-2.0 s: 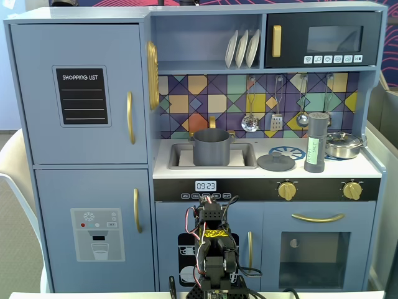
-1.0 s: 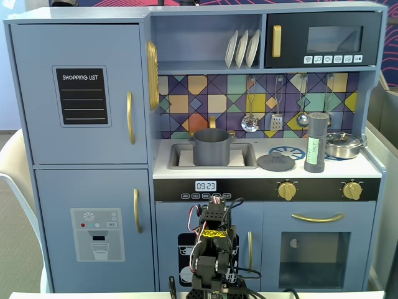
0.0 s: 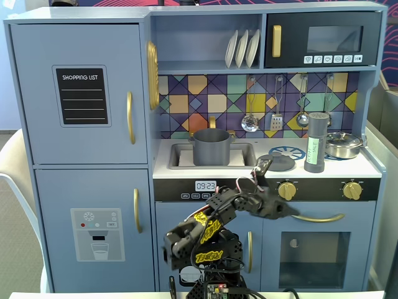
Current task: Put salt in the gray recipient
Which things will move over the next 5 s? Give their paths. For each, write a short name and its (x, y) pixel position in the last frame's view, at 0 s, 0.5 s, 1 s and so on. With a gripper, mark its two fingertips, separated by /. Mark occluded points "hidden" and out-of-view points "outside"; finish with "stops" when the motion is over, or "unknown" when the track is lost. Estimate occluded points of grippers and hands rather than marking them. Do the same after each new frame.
gray salt shaker: (317, 143) (317, 143) (317, 143) (317, 143) (317, 143) (302, 134) (265, 114) (214, 109) (201, 104) (200, 104) (199, 101)
black robot gripper: (300, 213)/(297, 212) (300, 177)/(297, 176) (312, 151)/(306, 150) (324, 144)/(303, 143) (331, 142)/(307, 139) (315, 134)/(294, 129) (272, 119)/(258, 107) (215, 117)/(211, 98) (197, 111)/(203, 94) (194, 111)/(205, 95) (192, 107)/(205, 92)

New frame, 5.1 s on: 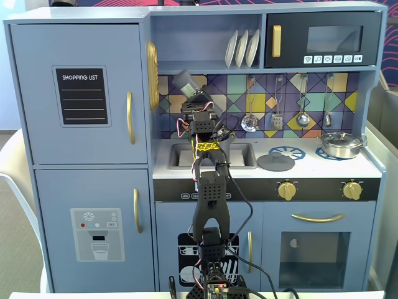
gray salt shaker: (198, 98) (198, 108) (197, 115) (197, 107) (204, 114) (239, 108) (288, 108) (307, 121) (314, 130) (317, 137) (320, 142)
black robot gripper: (192, 105)/(205, 89) (192, 113)/(205, 98) (190, 120)/(203, 105) (190, 112)/(203, 97) (199, 120)/(210, 104) (239, 116)/(238, 99) (298, 113)/(281, 103) (322, 121)/(299, 118) (328, 128)/(305, 126) (331, 135)/(309, 133) (334, 143)/(311, 140)

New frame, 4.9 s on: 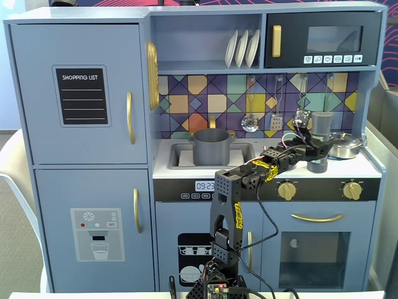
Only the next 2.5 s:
black robot gripper: (334, 141)/(312, 138) (335, 151)/(310, 146) (242, 173)/(230, 170) (218, 206)/(213, 206) (213, 226)/(209, 226) (213, 229)/(210, 229)

